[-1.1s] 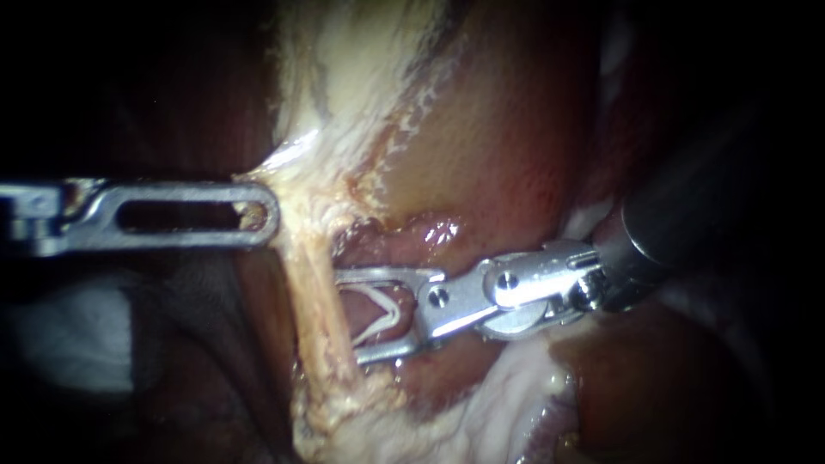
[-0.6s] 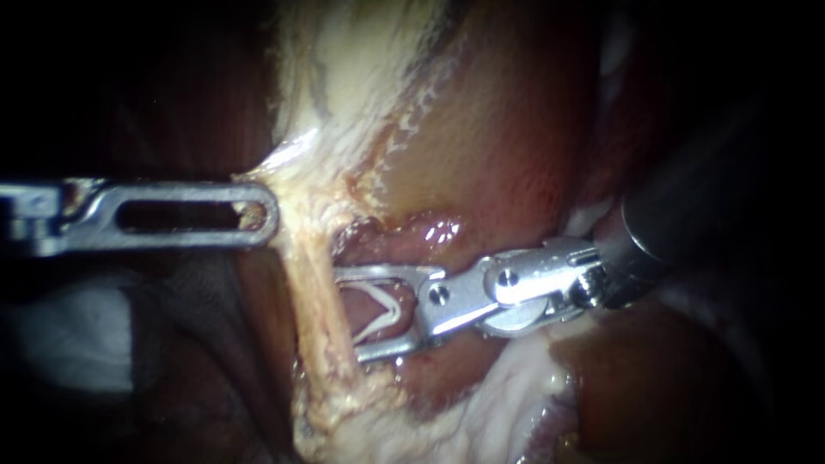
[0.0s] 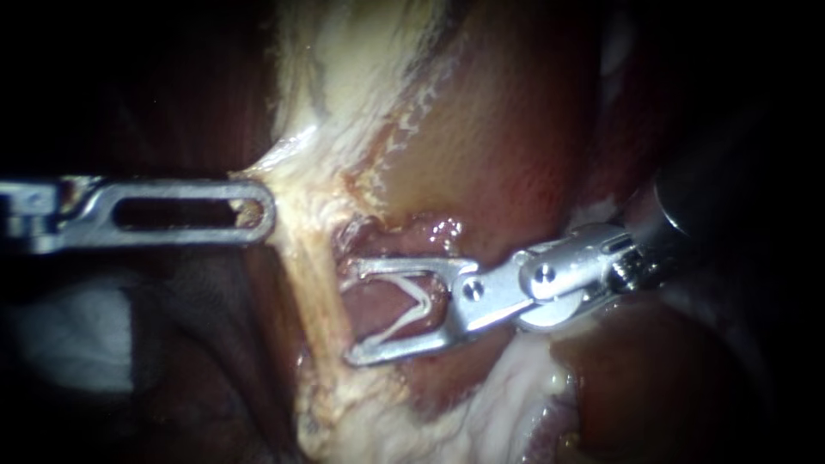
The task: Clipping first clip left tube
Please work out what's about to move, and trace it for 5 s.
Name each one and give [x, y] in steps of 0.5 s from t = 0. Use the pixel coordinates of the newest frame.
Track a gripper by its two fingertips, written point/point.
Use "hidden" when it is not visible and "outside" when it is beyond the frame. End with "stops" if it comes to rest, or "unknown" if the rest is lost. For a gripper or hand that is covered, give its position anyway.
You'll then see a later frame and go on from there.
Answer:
white surgical clip: [394, 308] [417, 305] [423, 333] [409, 337] [390, 335] [380, 334] [402, 336] [385, 358] [374, 353] [362, 347] [353, 340]
pale tissue tube: [318, 311] [322, 309] [320, 309] [315, 309] [309, 309] [306, 309] [313, 309] [313, 311] [305, 309] [298, 308] [295, 310]
right gripper: [343, 268]/[348, 357] [362, 264]/[368, 359] [363, 288]/[373, 390] [351, 294]/[360, 392] [336, 295]/[342, 388] [327, 296]/[331, 385] [347, 291]/[351, 389] [331, 316]/[334, 414] [322, 314]/[326, 405] [313, 312]/[317, 397] [307, 302]/[304, 388]

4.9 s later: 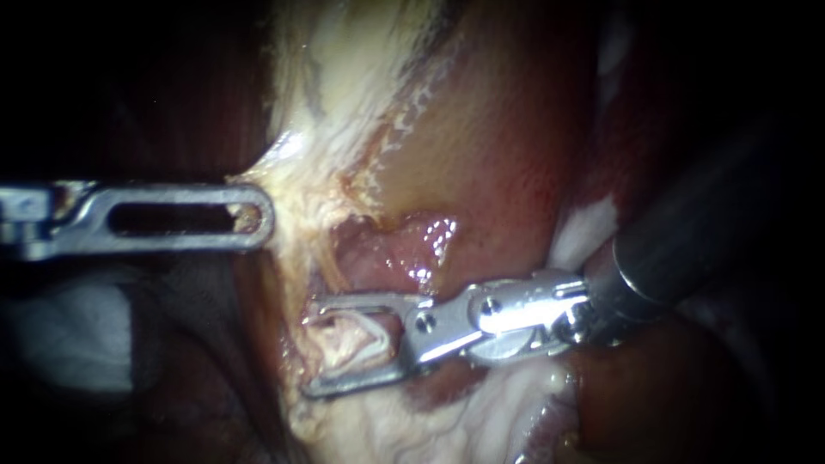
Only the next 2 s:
white surgical clip: [352, 342] [357, 334] [352, 356] [333, 371] [319, 378]
right gripper: [305, 304]/[303, 389] [314, 295]/[307, 382] [309, 321]/[303, 414] [280, 343]/[288, 428] [263, 353]/[273, 429]

